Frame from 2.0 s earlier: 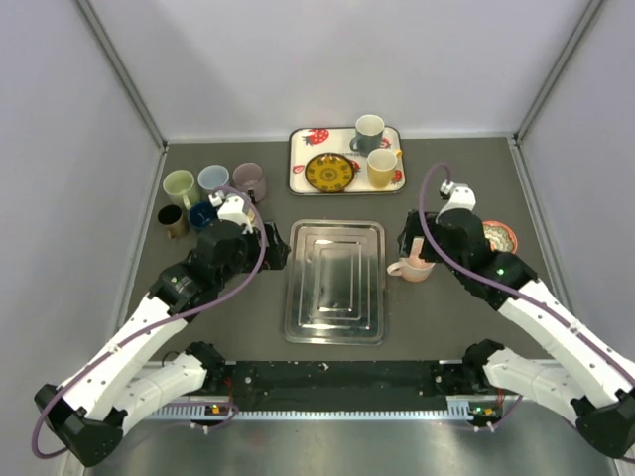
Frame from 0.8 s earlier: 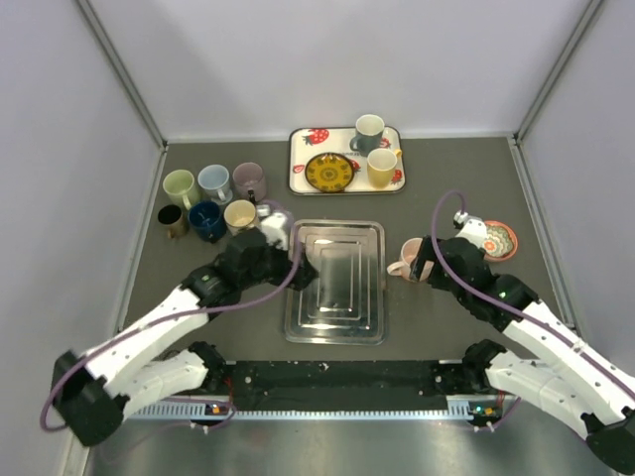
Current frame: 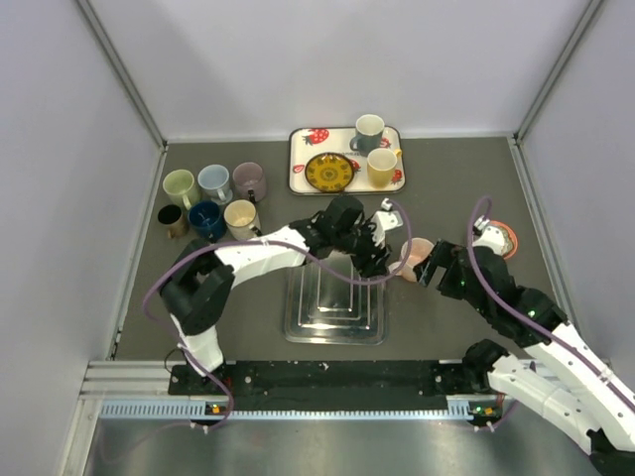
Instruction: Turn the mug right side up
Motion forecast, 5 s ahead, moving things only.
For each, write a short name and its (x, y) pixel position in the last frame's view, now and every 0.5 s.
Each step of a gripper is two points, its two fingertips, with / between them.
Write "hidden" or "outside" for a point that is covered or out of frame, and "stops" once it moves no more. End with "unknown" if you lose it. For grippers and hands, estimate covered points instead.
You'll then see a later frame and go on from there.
pink mug: (415, 261) (417, 260) (421, 260) (422, 260) (399, 255) (365, 210) (356, 221) (352, 220) (349, 213) stops
robot's left gripper: (382, 255)/(388, 272) (402, 253)/(406, 266) (404, 256)/(407, 269) (407, 263)/(407, 264) (385, 263)/(386, 264) (345, 218)/(347, 219) (339, 240)/(339, 240) (339, 241)/(340, 241) (337, 235)/(338, 235) (336, 234)/(336, 234) (327, 248)/(331, 248)
robot's right gripper: (416, 268)/(447, 277) (416, 268)/(448, 277) (418, 271)/(450, 279) (419, 272)/(451, 280) (425, 270)/(456, 278) (407, 271)/(426, 270) (359, 264)/(363, 264) (345, 252)/(346, 253) (342, 241)/(342, 242) (339, 239)/(339, 240) (339, 244)/(339, 245)

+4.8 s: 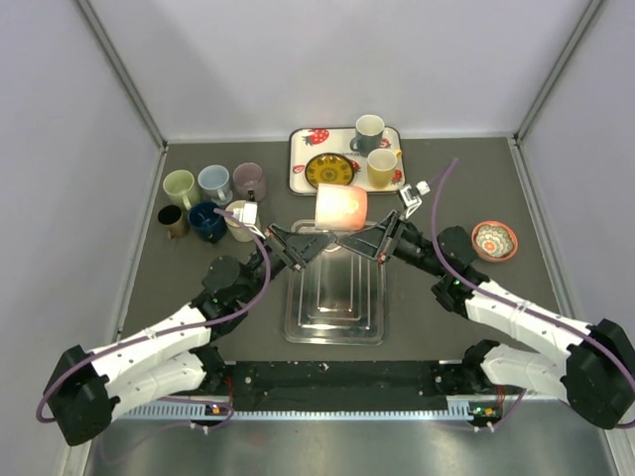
pink mug: (340, 209) (353, 214) (360, 231) stops
robot's left gripper: (333, 235)/(334, 235) (296, 246)/(305, 246) (269, 267)/(285, 263) (262, 278)/(279, 274) (257, 278)/(275, 274) (243, 269)/(274, 263) (242, 245)/(270, 230) (252, 240)/(263, 230) (246, 239)/(261, 225) (250, 232)/(258, 225) (254, 228)/(254, 228)
robot's right gripper: (337, 239)/(337, 239) (349, 249)/(350, 249) (371, 248)/(373, 247) (369, 257)/(372, 256) (373, 250)/(375, 249) (365, 237)/(386, 233) (380, 250)/(399, 247) (383, 256)/(401, 253) (380, 258)/(399, 255) stops

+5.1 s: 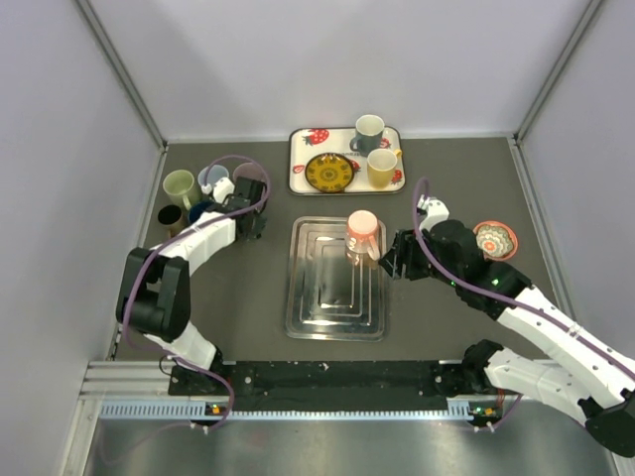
cream mug with black handle: hidden (261, 221) (301, 213) (323, 212) (334, 215) (331, 211) (328, 214) (330, 210) (308, 234) (310, 234) (325, 234)
robot's left gripper: (254, 229)/(255, 228) (261, 234)/(263, 233) (296, 235)/(297, 235) (319, 237)/(319, 237) (327, 240)/(328, 240) (326, 236)/(326, 236) (318, 243)/(319, 243) (283, 246)/(293, 242) (233, 269)/(248, 259) (217, 275)/(232, 264) (214, 278)/(230, 267)
robot's right gripper: (380, 261)/(398, 258) (373, 261)/(389, 257) (349, 267)/(355, 262) (341, 256)/(341, 253) (334, 244)/(333, 242) (331, 238)/(330, 238) (329, 242)/(329, 242) (336, 238)/(338, 237) (322, 253)/(325, 252) (322, 252)/(325, 251) (336, 249)/(338, 248)

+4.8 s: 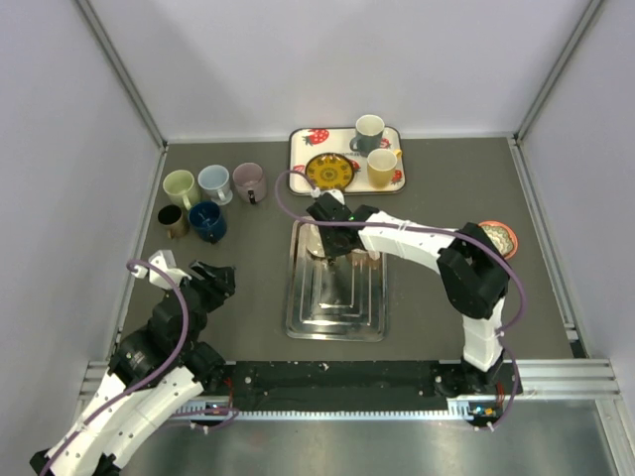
dark blue mug: (207, 221) (207, 221) (207, 221) (207, 221) (207, 221) (207, 221) (207, 221) (207, 221) (212, 218) (238, 208) (291, 216)
robot's left gripper: (215, 278)/(231, 267) (214, 278)/(230, 267) (214, 278)/(231, 267) (203, 247)/(234, 231) (212, 239)/(234, 227) (204, 235)/(226, 224) (202, 237)/(219, 228) (210, 232)/(212, 231) (209, 237)/(211, 236) (235, 224)/(236, 223) (287, 240)/(287, 239)
robot's right gripper: (331, 253)/(334, 252) (336, 245)/(339, 244) (327, 244)/(343, 241) (345, 221)/(366, 215) (359, 260)/(378, 252) (358, 261)/(377, 253) (358, 262)/(377, 253) (360, 260)/(378, 252) (359, 261)/(378, 253) (352, 265)/(369, 258) (331, 266)/(338, 262)

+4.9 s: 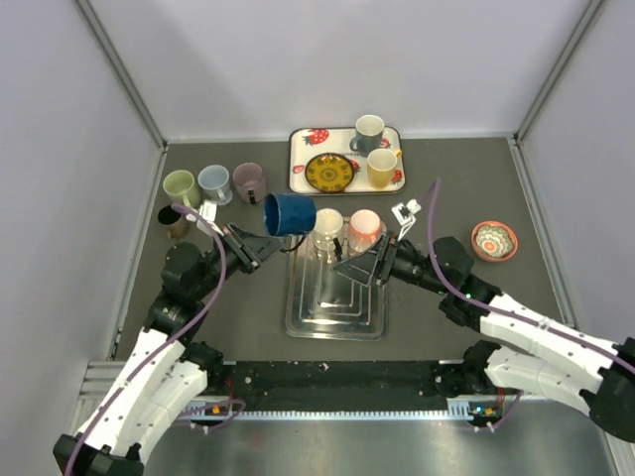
dark blue mug: (290, 216) (306, 216) (316, 214) (317, 212) (313, 210) (318, 211) (322, 225) (313, 253) stops
robot's left gripper: (284, 239)/(285, 239) (302, 240)/(302, 239) (309, 242)/(309, 241) (310, 239)/(310, 239) (309, 238)/(309, 238) (305, 245)/(306, 245) (288, 243)/(291, 243) (227, 248)/(232, 244) (221, 255)/(227, 252) stops
robot's right gripper: (333, 266)/(342, 262) (321, 256)/(322, 254) (313, 245)/(313, 244) (312, 242)/(311, 242) (313, 238)/(312, 238) (315, 245)/(315, 244) (329, 252)/(330, 252) (328, 275)/(330, 274) (315, 276)/(317, 274) (320, 275)/(322, 273) (324, 274)/(327, 272)

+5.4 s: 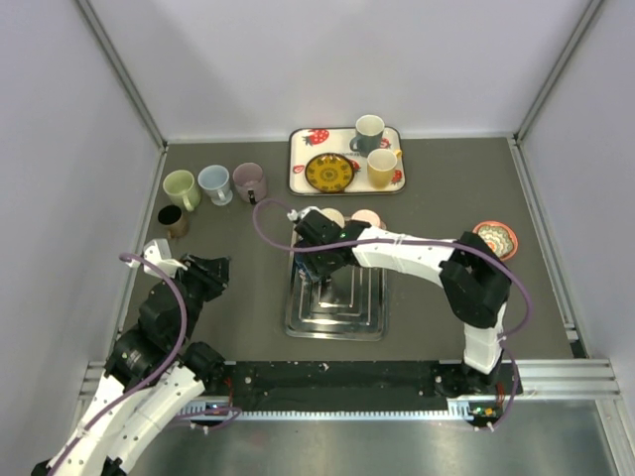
small brown mug: (173, 221) hidden hidden (173, 221) (173, 221) (173, 221) (172, 221) (170, 221) (170, 219) (188, 195) (238, 205)
robot's left gripper: (220, 261)/(227, 257) (197, 244)/(227, 228) (171, 229)/(194, 214) (177, 232)/(199, 225) (163, 239)/(179, 232) (164, 238)/(174, 233) (164, 234)/(171, 231) (170, 231)/(170, 231) (172, 230)/(172, 230) (190, 212)/(190, 212) (244, 225)/(244, 225)
robot's right gripper: (314, 274)/(331, 264) (351, 255)/(376, 241) (359, 280)/(383, 266) (359, 278)/(382, 264) (359, 279)/(381, 264) (360, 279)/(382, 264) (360, 279)/(382, 264) (360, 280)/(382, 265) (359, 279)/(382, 265) (356, 280)/(378, 266) (339, 275)/(357, 261)

